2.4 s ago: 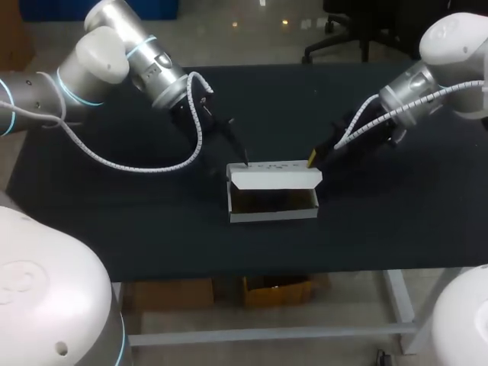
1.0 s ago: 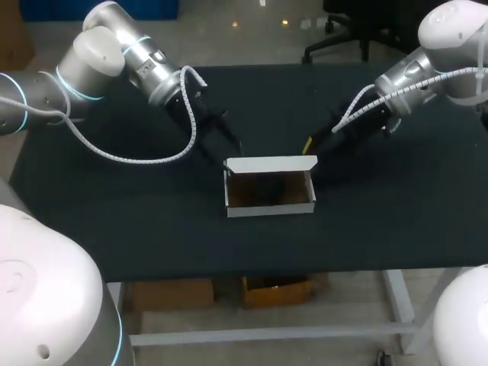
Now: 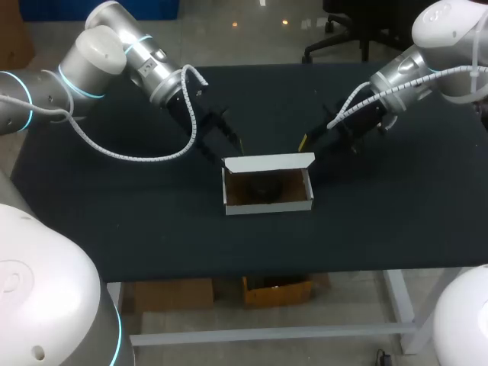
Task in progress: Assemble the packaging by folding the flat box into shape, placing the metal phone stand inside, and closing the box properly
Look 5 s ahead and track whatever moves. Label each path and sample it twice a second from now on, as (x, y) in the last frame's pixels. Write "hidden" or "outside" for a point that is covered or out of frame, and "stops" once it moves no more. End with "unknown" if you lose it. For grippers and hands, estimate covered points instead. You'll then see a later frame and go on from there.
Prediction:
robot's left gripper: (232, 157) (232, 158) (232, 162) (230, 166) (229, 167) (227, 164) (226, 156) (224, 144) (236, 149) (241, 155) (242, 154)
robot's right gripper: (310, 155) (308, 157) (309, 164) (310, 169) (308, 171) (308, 172) (308, 170) stops

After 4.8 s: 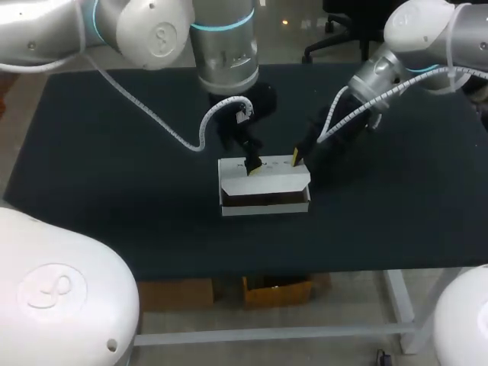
robot's left gripper: (241, 155) (237, 156) (237, 159) (240, 163) (240, 168) (242, 172) (243, 175) (246, 172) (248, 173) (249, 173) (252, 173)

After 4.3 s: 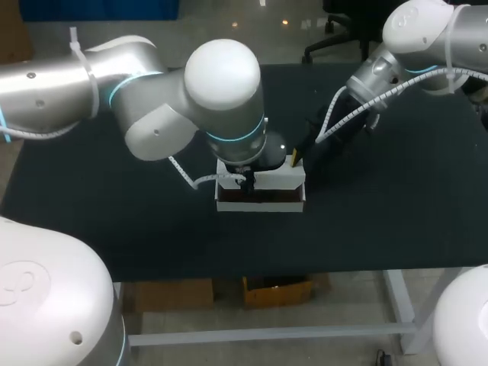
robot's left gripper: (248, 172) (251, 172) (253, 176) (254, 180) (254, 184) (255, 187) stops
robot's right gripper: (303, 169) (303, 169) (304, 168) (307, 168) (310, 168) (310, 168) (308, 172) (304, 176) (302, 182) stops

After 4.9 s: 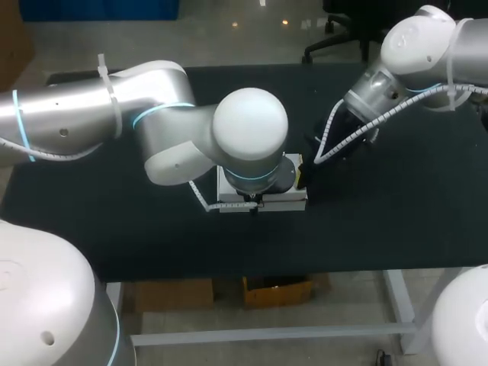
robot's left gripper: (254, 189) (248, 186) (235, 182) (231, 183) (230, 188) (230, 191) (231, 189) (231, 191) (232, 189) (231, 191) (237, 202)
robot's right gripper: (302, 185) (303, 186) (301, 186) (301, 187) (302, 188) (301, 192) (302, 190) (303, 193) (305, 185) (331, 166) (369, 158)

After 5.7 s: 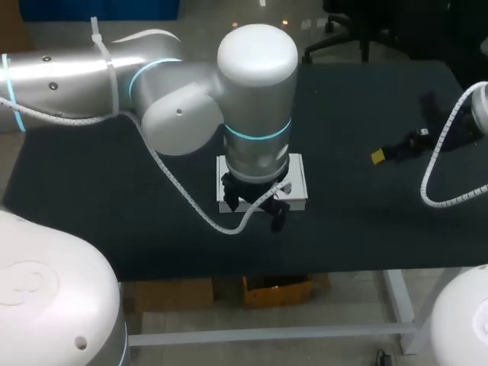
white cardboard box: (262, 183) (262, 183) (262, 183) (262, 183) (261, 181) (261, 179) (258, 166) (256, 151) (254, 135) (253, 121) (252, 108)
robot's left gripper: (254, 214) (259, 219) (262, 226) (268, 222) (267, 212) (266, 204) (262, 189) (261, 173) (258, 155) (256, 136) (258, 124)
robot's right gripper: (391, 156) (397, 151) (411, 144) (411, 135) (408, 129) stops

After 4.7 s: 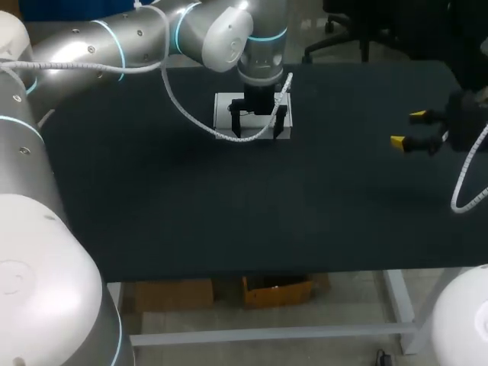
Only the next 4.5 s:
white cardboard box: (252, 116) (252, 103) (251, 97) (251, 95) (251, 94) (251, 94) (251, 94) hidden hidden hidden
robot's left gripper: (257, 131) (257, 117) (253, 107) (252, 111) (238, 117) (218, 135) (212, 140) (205, 136) (195, 133) (189, 128)

